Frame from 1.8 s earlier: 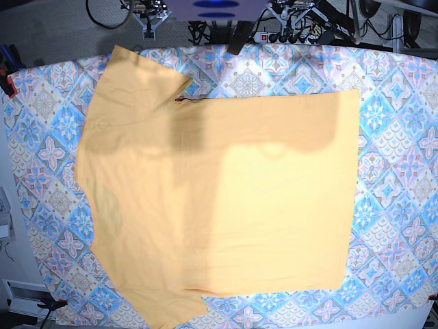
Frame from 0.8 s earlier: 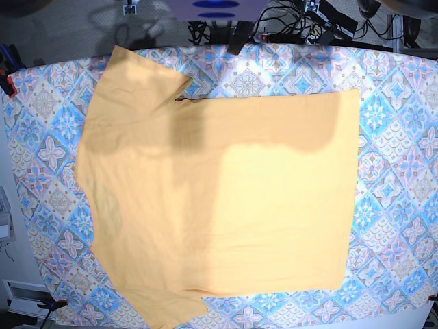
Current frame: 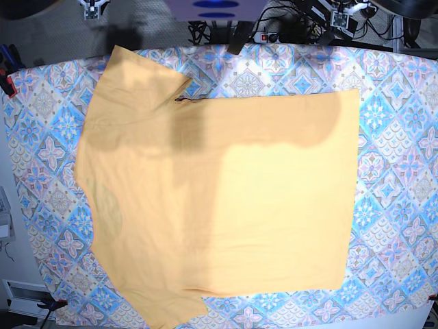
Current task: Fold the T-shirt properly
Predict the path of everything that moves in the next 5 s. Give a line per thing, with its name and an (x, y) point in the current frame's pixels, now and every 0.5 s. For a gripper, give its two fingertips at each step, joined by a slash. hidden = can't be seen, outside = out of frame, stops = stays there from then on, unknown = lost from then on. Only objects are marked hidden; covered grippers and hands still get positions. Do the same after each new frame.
robot's left gripper: (331, 24)/(331, 24) (350, 67)/(349, 66) (345, 92)/(339, 93) (333, 96)/(328, 100) (333, 88)/(332, 94) (331, 85)/(330, 91) (328, 96)/(328, 102) (325, 98)/(325, 99) stops
robot's right gripper: (99, 8)/(99, 8) (91, 29)/(91, 29) (90, 43)/(90, 43) (90, 47)/(90, 47) (90, 49)/(90, 49) (90, 49)/(90, 49) (90, 49)/(90, 49) (89, 64)/(87, 64) (111, 88)/(96, 85) (108, 80)/(96, 77) (113, 79)/(105, 78)

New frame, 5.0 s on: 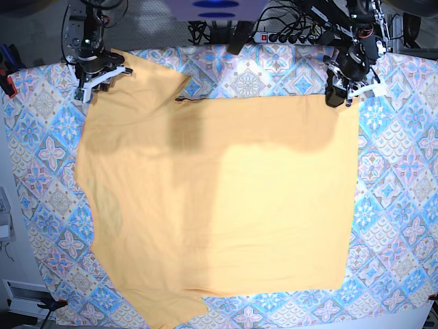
yellow T-shirt: (209, 191) (208, 189) (206, 180) (205, 165) (207, 162) (210, 175) (213, 186) (217, 193) stops
robot's left gripper: (325, 98)/(325, 99) (325, 97)/(325, 98) (321, 88)/(321, 88) (325, 57)/(324, 58) (327, 62)/(327, 62) (348, 102)/(348, 102) (339, 141)/(339, 142) (340, 154)/(340, 154) (341, 152)/(339, 157) (337, 118)/(336, 130) (333, 102)/(333, 114)
robot's right gripper: (113, 79)/(105, 78) (123, 75)/(122, 75) (104, 59)/(103, 59) (100, 44)/(99, 44) (100, 42)/(100, 42) (91, 83)/(91, 83) (88, 149)/(88, 149) (101, 163)/(101, 163) (109, 172)/(103, 171) (108, 132)/(100, 132) (105, 124)/(97, 123)

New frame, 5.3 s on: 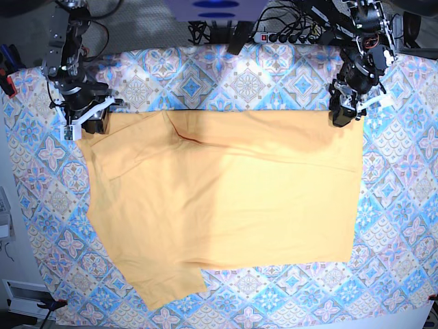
yellow T-shirt: (217, 193) (217, 193) (217, 193) (217, 193) (217, 193) (216, 186) (213, 170) (210, 153) (208, 142) stops
robot's left gripper: (334, 112)/(334, 124) (329, 107)/(330, 119) (336, 113)/(337, 125) (334, 117)/(334, 123) (333, 119)/(334, 119) (334, 119)/(334, 119) (333, 109)/(334, 110) (335, 75)/(335, 76) (336, 59)/(336, 59) (331, 46)/(329, 61) (332, 37)/(329, 52)
robot's right gripper: (106, 124)/(98, 124) (106, 121)/(98, 121) (107, 121)/(99, 120) (114, 113)/(104, 111) (107, 112)/(99, 105) (108, 122)/(101, 114) (105, 117)/(105, 116) (86, 87)/(85, 87) (86, 68)/(85, 67) (79, 68)/(74, 64) (54, 66)/(49, 60)

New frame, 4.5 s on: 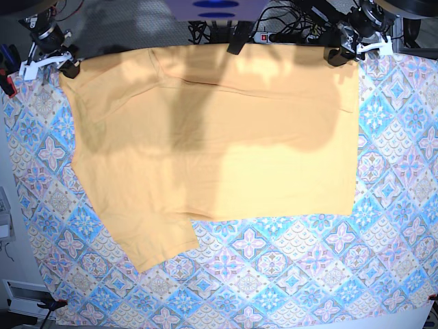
robot's left gripper: (331, 46)/(329, 61) (332, 37)/(329, 52) (349, 81)/(346, 95) (373, 150)/(367, 164) (369, 194)/(359, 207) (370, 197)/(357, 210) (365, 181)/(351, 194) (356, 177)/(342, 190) (349, 175)/(347, 178) (347, 168)/(347, 168) (354, 173)/(347, 181)
robot's right gripper: (79, 68)/(74, 64) (54, 66)/(49, 60) (73, 122)/(65, 117) (102, 166)/(93, 163) (117, 170)/(108, 167) stops

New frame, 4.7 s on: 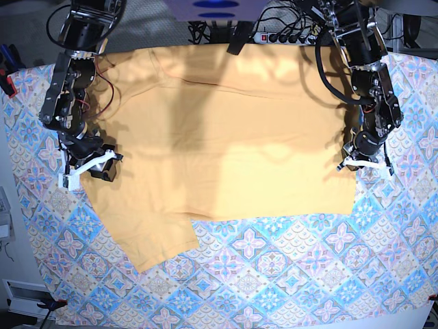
yellow T-shirt: (207, 138) (207, 138) (207, 138) (207, 138) (207, 138) (206, 137) (203, 134) (203, 133) (202, 132) (202, 131) (202, 125)
robot's left gripper: (349, 166)/(348, 167) (357, 175)/(346, 188) (359, 173)/(349, 187) (350, 175)/(338, 188) (335, 179)/(334, 179) (336, 166)/(335, 167) (341, 159)/(340, 159) (340, 152)/(339, 153) (341, 153)/(340, 154) (341, 151)/(340, 151) (343, 146)/(342, 147)
robot's right gripper: (116, 171)/(107, 168) (117, 169)/(108, 167) (117, 170)/(108, 168) (117, 170)/(108, 167) (117, 170)/(108, 168) (108, 179)/(99, 176) (93, 192)/(84, 188) (100, 195)/(92, 193) (104, 190)/(90, 187) (110, 187)/(108, 186) (99, 182)/(98, 182)

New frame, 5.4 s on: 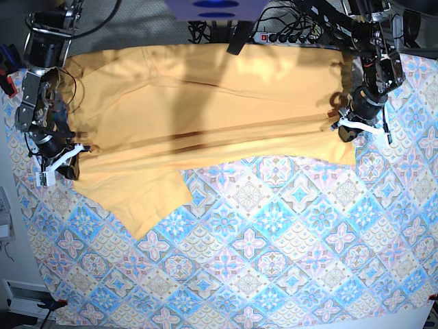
yellow T-shirt: (201, 114) (198, 106) (197, 100) (197, 98) (197, 96) stops
robot's left gripper: (344, 134)/(343, 134) (346, 110)/(345, 110) (344, 100)/(343, 100) (347, 83)/(342, 85) (363, 89)/(355, 94) (360, 94)/(352, 100) (359, 95)/(351, 101) (359, 97)/(351, 103) stops
robot's right gripper: (77, 169)/(76, 169) (76, 152)/(75, 152) (73, 135)/(72, 135) (83, 132)/(82, 133) (82, 129)/(81, 129) (79, 140)/(71, 139) (91, 183)/(83, 183) (125, 186)/(117, 187) (118, 178)/(111, 178) (119, 171)/(119, 171) (103, 166)/(102, 166)

